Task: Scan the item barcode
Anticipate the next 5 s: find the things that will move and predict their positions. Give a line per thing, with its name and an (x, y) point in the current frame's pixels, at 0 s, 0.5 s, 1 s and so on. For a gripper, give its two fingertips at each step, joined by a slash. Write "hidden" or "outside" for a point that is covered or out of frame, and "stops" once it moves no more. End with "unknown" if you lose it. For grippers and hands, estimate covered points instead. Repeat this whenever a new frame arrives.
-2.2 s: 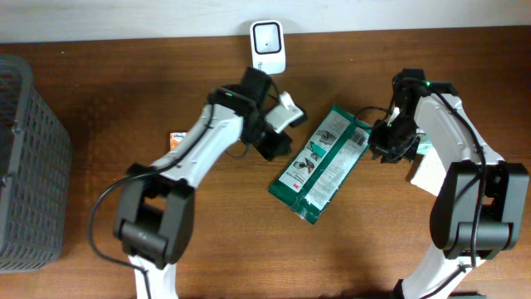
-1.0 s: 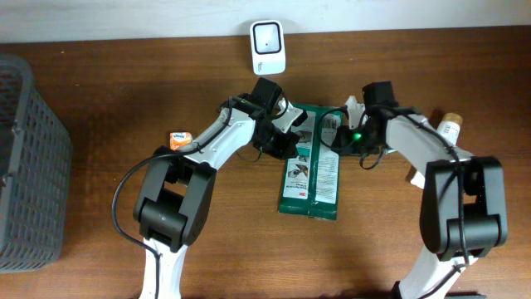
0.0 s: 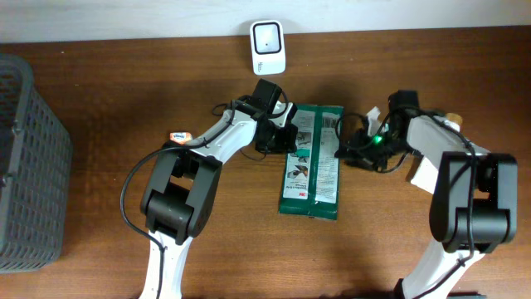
green and white flat packet: (311, 162) (310, 162) (309, 162) (311, 157) (315, 145) (303, 131) (286, 117) (286, 93) (299, 63) (311, 33) (305, 39)
robot's left gripper: (296, 150)/(296, 150) (295, 150)/(295, 150) (294, 151)/(294, 151) (292, 148)/(292, 148) (261, 92)/(261, 92) (203, 85)/(203, 85) (179, 86)/(179, 86) (163, 89)/(164, 88) stops
robot's right gripper: (336, 157)/(346, 163) (320, 158)/(326, 162) (311, 158)/(313, 159) (310, 152)/(310, 152) (314, 139)/(314, 139) (294, 142)/(294, 142) (293, 131)/(293, 131) (278, 120)/(278, 120) (301, 84)/(301, 84) (307, 27)/(307, 27) (303, 38)/(303, 38)

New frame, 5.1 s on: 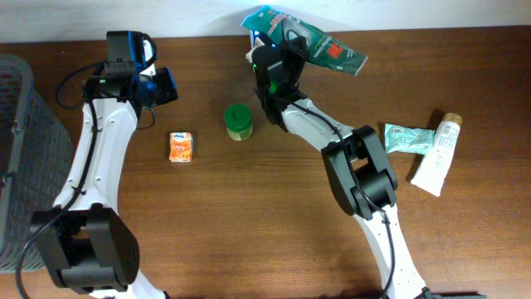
green and white flat packet: (304, 40) (313, 37) (321, 26) (336, 51) (412, 129) (420, 150) stops
robot's left gripper: (161, 89)/(166, 88) (161, 89)/(166, 88) (161, 88)/(166, 87) (161, 88)/(166, 87) (161, 89)/(166, 87) (160, 89)/(166, 87) (160, 89)/(167, 87) (155, 87)/(167, 84) (140, 89)/(153, 85) (136, 93)/(159, 85) (132, 95)/(162, 84)
robot's right gripper: (303, 40)/(303, 40) (310, 39)/(310, 39) (332, 21)/(332, 21) (355, 70)/(355, 70) (410, 124)/(410, 124) (434, 137)/(457, 145) (408, 108)/(436, 113) (293, 76)/(328, 66) (225, 119)/(252, 96) (226, 127)/(248, 101) (228, 128)/(246, 108)

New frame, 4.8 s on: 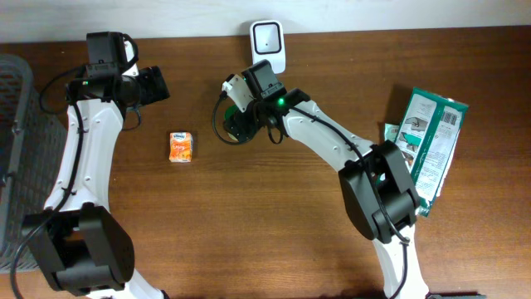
small jar with green lid: (238, 122) (246, 120) (280, 128) (282, 130) (284, 132) (287, 135) (291, 140) (294, 140) (297, 138) stops
robot's right gripper: (227, 129)/(247, 107) (236, 126)/(254, 111) (269, 121)/(292, 122) (270, 133)/(305, 134) (267, 128)/(299, 111) (273, 131)/(297, 121) (282, 135)/(299, 134) (288, 124)/(311, 140) (291, 112)/(329, 114) (285, 135)/(313, 115) (281, 140)/(308, 120)

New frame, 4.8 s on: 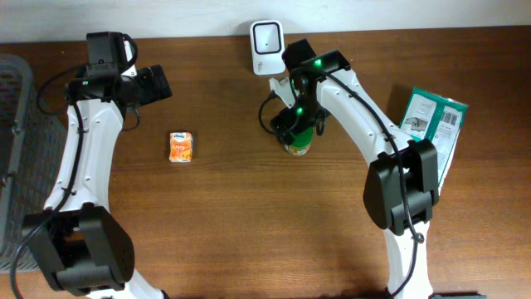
small jar with green lid: (299, 137) (299, 137) (302, 136) (298, 131) (280, 102) (292, 67) (301, 66) (288, 76) hidden (273, 17) (270, 18)
robot's right gripper: (281, 141)/(308, 121) (284, 140)/(308, 123) (290, 140)/(313, 126) (294, 141)/(312, 132) (275, 94)/(287, 92) (307, 55)/(306, 61) (304, 66)/(310, 68) (281, 67)/(299, 53) (274, 17)/outside (274, 30)/(276, 10) (270, 27)/(271, 7)

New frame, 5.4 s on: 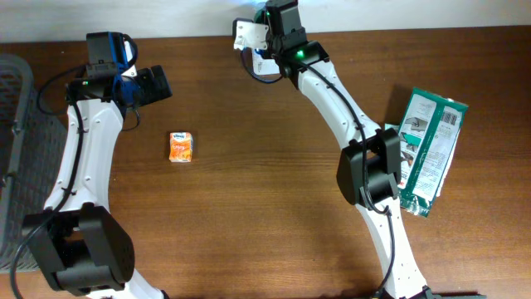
small jar with green lid: (267, 19) hidden (310, 117) (371, 117) (387, 107) stops
small orange tissue pack: (181, 147) (181, 147) (181, 147) (181, 147) (181, 147) (181, 147) (181, 147) (181, 147) (181, 147) (183, 148) (203, 153)
robot's left gripper: (124, 97)/(163, 84) (124, 97)/(163, 84) (124, 97)/(163, 84) (124, 97)/(163, 84) (124, 97)/(163, 84) (124, 97)/(163, 84) (124, 97)/(163, 84) (92, 90)/(131, 72) (89, 91)/(127, 73) stops
robot's right gripper: (264, 33)/(265, 13) (276, 52)/(288, 34) (298, 115)/(313, 105) (369, 105)/(386, 104) (372, 106)/(403, 105) (371, 68)/(412, 70) (292, 80)/(322, 79) (209, 119)/(230, 115) (183, 147)/(202, 142) (180, 155)/(195, 150) (216, 157)/(216, 157)

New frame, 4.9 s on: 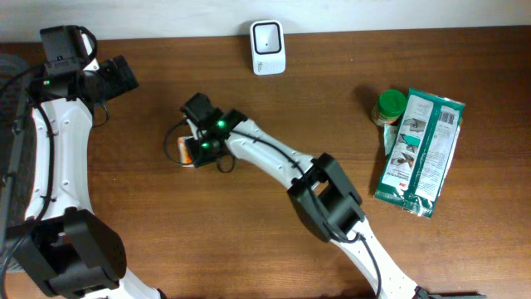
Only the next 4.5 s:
small orange tissue pack: (190, 151) (256, 158) (256, 158) hidden (265, 140) (259, 140) (259, 141) (260, 128) (260, 95) (285, 75)
robot's right gripper: (198, 158)/(198, 158) (261, 162)/(270, 156) (238, 159)/(249, 152) (254, 176)/(265, 170) (280, 140)/(291, 136) (271, 127)/(284, 121) (263, 143)/(276, 138) (265, 147)/(265, 147) (267, 102)/(267, 102) (295, 83)/(295, 83)

